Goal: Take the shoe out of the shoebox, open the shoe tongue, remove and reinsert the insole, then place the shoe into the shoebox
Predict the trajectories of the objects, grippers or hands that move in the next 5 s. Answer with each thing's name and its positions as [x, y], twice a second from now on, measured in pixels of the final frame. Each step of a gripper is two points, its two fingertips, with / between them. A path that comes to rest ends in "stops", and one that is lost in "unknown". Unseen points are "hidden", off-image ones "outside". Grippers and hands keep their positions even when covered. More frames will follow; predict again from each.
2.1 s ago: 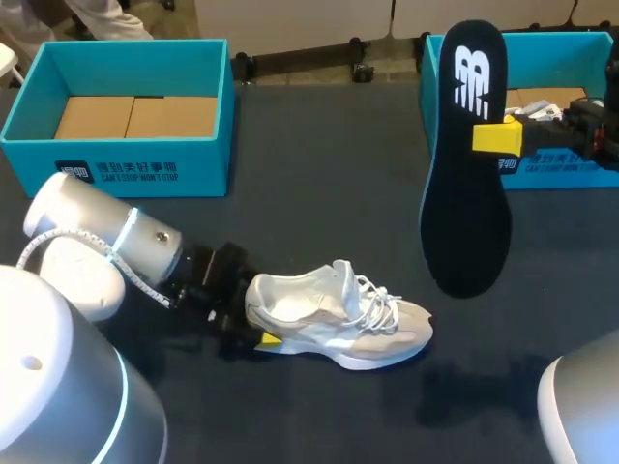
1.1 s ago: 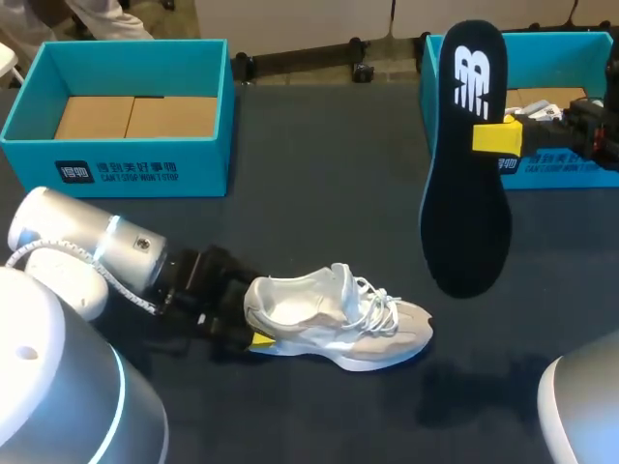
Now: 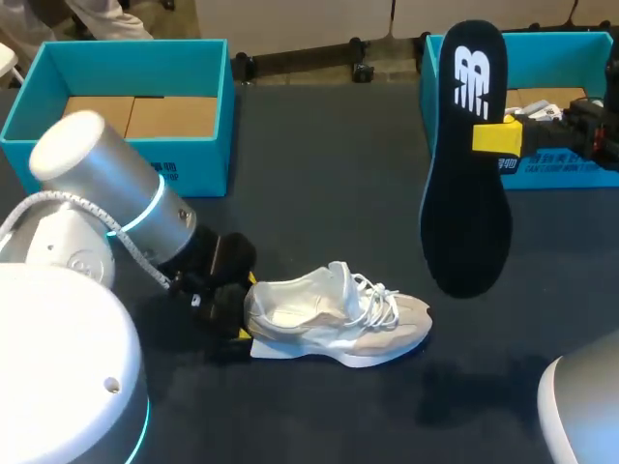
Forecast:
white and beige sneaker: [336, 318] [336, 318] [336, 318] [336, 318] [336, 318] [336, 318] [336, 318] [335, 315] [335, 310] [323, 309] [316, 320]
robot's left gripper: [253, 293]/[246, 337] [247, 287]/[240, 329] [249, 285]/[243, 329] [268, 269]/[260, 315] [289, 251]/[281, 296] [316, 253]/[312, 294] [322, 269]/[319, 304] [322, 286]/[321, 291] [326, 277]/[325, 279] [319, 269]/[317, 271] [316, 290]/[313, 291]

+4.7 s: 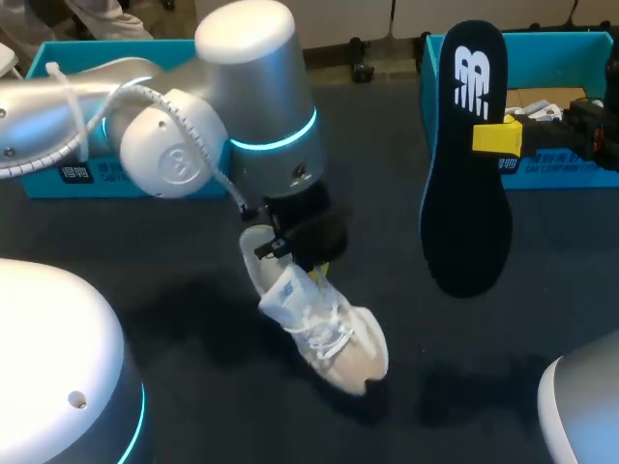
white and beige sneaker: [315, 311] [316, 326] [317, 342] [320, 354] [329, 355] stops
black and blue insole: [467, 162] [467, 162] [467, 162] [467, 162] [467, 162] [467, 162] [467, 162] [467, 162] [468, 162] [468, 158] [462, 148]
robot's left gripper: [318, 276]/[315, 277] [320, 297]/[317, 297] [325, 318]/[323, 318] [336, 329]/[333, 329] [351, 331]/[348, 331] [379, 321]/[351, 324] [405, 266]/[351, 284] [373, 202]/[328, 235] [341, 159]/[318, 206] [316, 136]/[324, 188] [314, 127]/[323, 178]
robot's right gripper: [473, 140]/[473, 139] [473, 140]/[473, 139] [473, 140]/[473, 139] [473, 140]/[473, 139] [473, 140]/[473, 139] [473, 140]/[473, 139] [473, 140]/[473, 139] [473, 140]/[473, 139] [475, 139]/[475, 139] [467, 118]/[466, 118] [456, 102]/[456, 103]

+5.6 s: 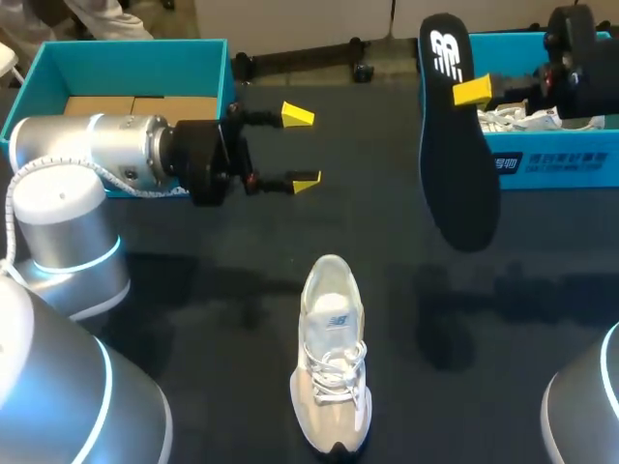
black and blue insole: [456, 136] [440, 136] [424, 136] [404, 152] [389, 156] [389, 156] [389, 156] [391, 151] [390, 147] [383, 145] [354, 158]
robot's left gripper: [313, 122]/[319, 174] [311, 109]/[319, 158] [317, 106]/[323, 155] [337, 118]/[342, 163] [353, 121]/[354, 163] [371, 124]/[370, 159] [380, 125]/[379, 147] [384, 129]/[384, 143] [388, 136]/[388, 139] [383, 133]/[383, 136] [344, 149]/[344, 152]
robot's right gripper: [454, 98]/[454, 98] [431, 90]/[431, 91] [420, 90]/[420, 90] [404, 109]/[404, 110] [388, 114]/[388, 115] [388, 114]/[388, 115] [388, 114]/[388, 115] [388, 114]/[388, 115] [388, 114]/[388, 114] [387, 107]/[388, 125] [403, 119]/[402, 163]

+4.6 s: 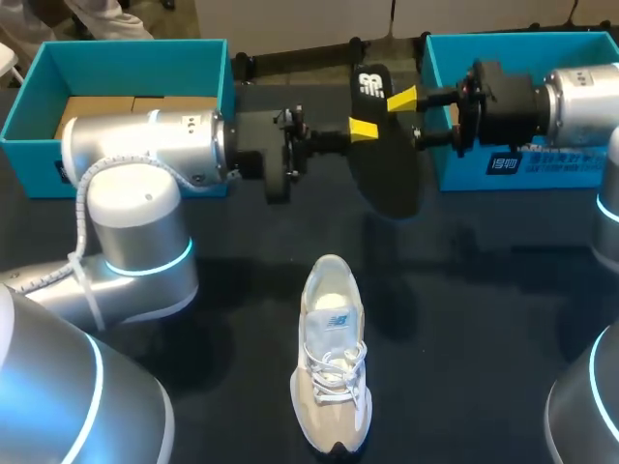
black and blue insole: [381, 144] [347, 161] [318, 172] [310, 156] [304, 140] [301, 146] [306, 161] [311, 174] [316, 188] [326, 186] [330, 187]
robot's left gripper: [377, 133]/[377, 136] [337, 153]/[337, 156] [310, 158]/[310, 162] [307, 154]/[307, 159] [300, 146]/[301, 149] [295, 150]/[295, 152] [301, 155]/[301, 155] [307, 164]/[307, 162] [313, 174]/[313, 172] [323, 173]/[323, 170] [326, 172]/[326, 170]
robot's right gripper: [388, 108]/[389, 133] [405, 121]/[404, 164] [406, 121]/[405, 165] [406, 122]/[405, 165] [406, 122]/[405, 165] [407, 121]/[405, 165] [406, 121]/[405, 165] [406, 121]/[405, 165] [406, 121]/[405, 165] [401, 120]/[408, 165] [382, 85]/[410, 135]

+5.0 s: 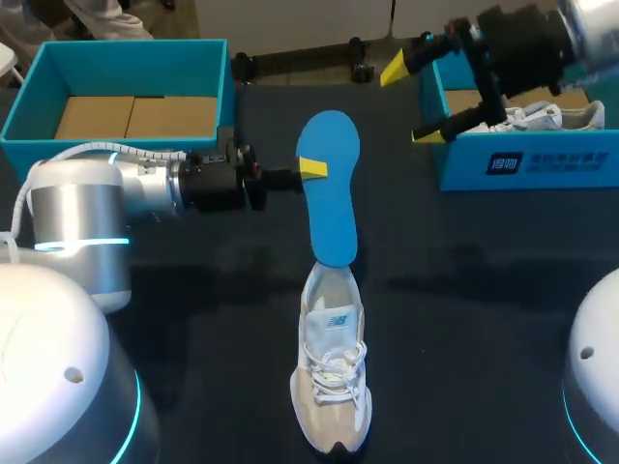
black and blue insole: [330, 187] [330, 187] [330, 187] [330, 187] [330, 187] [330, 187] [330, 187] [330, 187] [330, 187] [322, 179] [312, 171]
robot's left gripper: [326, 172]/[326, 170] [326, 172]/[326, 170] [326, 172]/[326, 170] [326, 172]/[326, 170] [326, 172]/[326, 170] [326, 172]/[326, 170] [326, 172]/[326, 170] [326, 172]/[326, 170] [326, 172]/[326, 170] [326, 172]/[326, 170] [317, 162]/[317, 160]
robot's right gripper: [382, 85]/[410, 135] [353, 81]/[405, 122] [309, 111]/[376, 134] [277, 135]/[350, 147] [264, 146]/[338, 152] [302, 138]/[374, 153] [338, 137]/[402, 163] [359, 137]/[407, 173] [365, 140]/[390, 186] [377, 146]/[382, 193] [380, 149]/[380, 192]

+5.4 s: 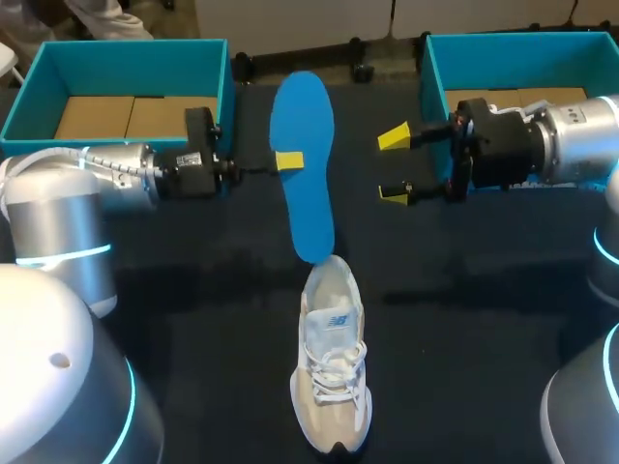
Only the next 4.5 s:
black and blue insole: [304, 163] [296, 150] [293, 140] [298, 149] [298, 159] [301, 168] [304, 178] [308, 184] [311, 189] [321, 190]
robot's left gripper: [302, 159]/[302, 158] [293, 156]/[293, 157] [293, 151]/[294, 154] [292, 157]/[293, 161] [290, 153]/[290, 157] [293, 160]/[293, 163] [296, 166]/[296, 169] [298, 170]/[298, 172] [303, 178]/[303, 180] [317, 180]/[317, 182]
robot's right gripper: [379, 148]/[380, 191] [379, 147]/[380, 190] [379, 147]/[380, 190] [379, 147]/[380, 190] [379, 147]/[379, 190] [379, 147]/[380, 190] [379, 147]/[380, 190] [370, 164]/[372, 203] [347, 181]/[350, 218] [338, 186]/[341, 222]

